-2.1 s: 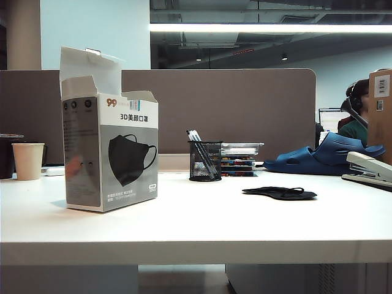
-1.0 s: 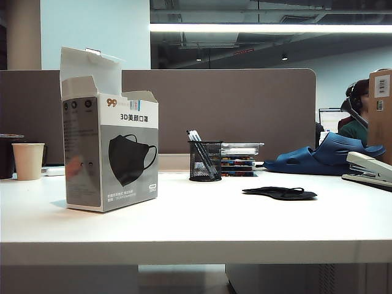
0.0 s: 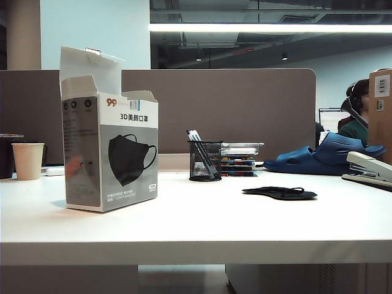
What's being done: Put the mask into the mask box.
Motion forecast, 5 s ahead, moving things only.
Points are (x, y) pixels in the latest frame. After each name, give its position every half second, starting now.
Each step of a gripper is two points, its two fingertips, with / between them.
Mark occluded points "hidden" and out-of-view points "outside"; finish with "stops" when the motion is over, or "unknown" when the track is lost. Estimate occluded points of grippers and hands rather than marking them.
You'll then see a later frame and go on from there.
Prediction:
black face mask: (280, 194) (280, 194) (280, 194) (280, 194) (280, 194) (280, 193) (277, 192) (274, 189) (271, 176) (254, 125) (225, 90)
robot's left gripper: outside outside outside (26, 24)/(28, 24) (43, 56)/(44, 56) (44, 58)/(45, 58) (46, 61)/(47, 61) (42, 61)/(52, 59) (47, 58)/(56, 56) (44, 49)/(61, 48) (53, 71)/(70, 72)
robot's right gripper: outside outside outside/(369, 3) (287, 93)/(326, 105) (267, 152)/(301, 157) (265, 183)/(300, 185) (258, 191)/(291, 190) (275, 191)/(276, 191) (274, 186)/(275, 186) (252, 121)/(254, 122) (226, 89)/(227, 90)

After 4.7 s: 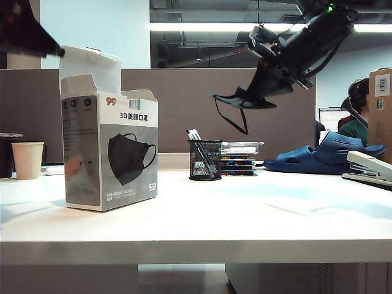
black face mask: (244, 100) (209, 81) (185, 62) (148, 43) (121, 51) (113, 71) (112, 83) (115, 81) (120, 78) (120, 82) (123, 93)
grey and white mask box: (110, 136) (110, 136) (110, 136) (113, 136) (117, 136) (119, 136) (116, 135) (113, 134) stops
robot's left gripper: (46, 53)/(64, 53) (58, 70)/(75, 70) (66, 77)/(78, 77) (82, 70)/(83, 70) (84, 70)/(85, 70) (87, 70)/(88, 70) (83, 69)/(84, 69) stops
robot's right gripper: (244, 99)/(245, 100) (207, 79)/(209, 80) (189, 57)/(190, 58) (152, 33)/(154, 34) (129, 44)/(130, 45) (119, 73)/(120, 74) (115, 81)/(116, 82) (113, 78)/(124, 88) (123, 76)/(135, 87) (124, 77)/(140, 94) (128, 72)/(145, 91)

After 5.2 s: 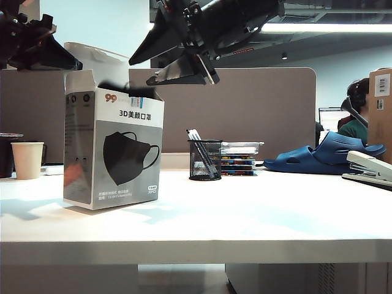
robot's left gripper: (82, 67)/(83, 67) (82, 67)/(83, 67) (79, 68)/(88, 65) (79, 69)/(101, 56) (70, 45)/(95, 31) outside outside outside outside stops
robot's right gripper: (129, 62)/(146, 83) (142, 62)/(153, 75) (183, 49)/(184, 50) (230, 14)/(231, 15) outside outside outside outside outside outside outside

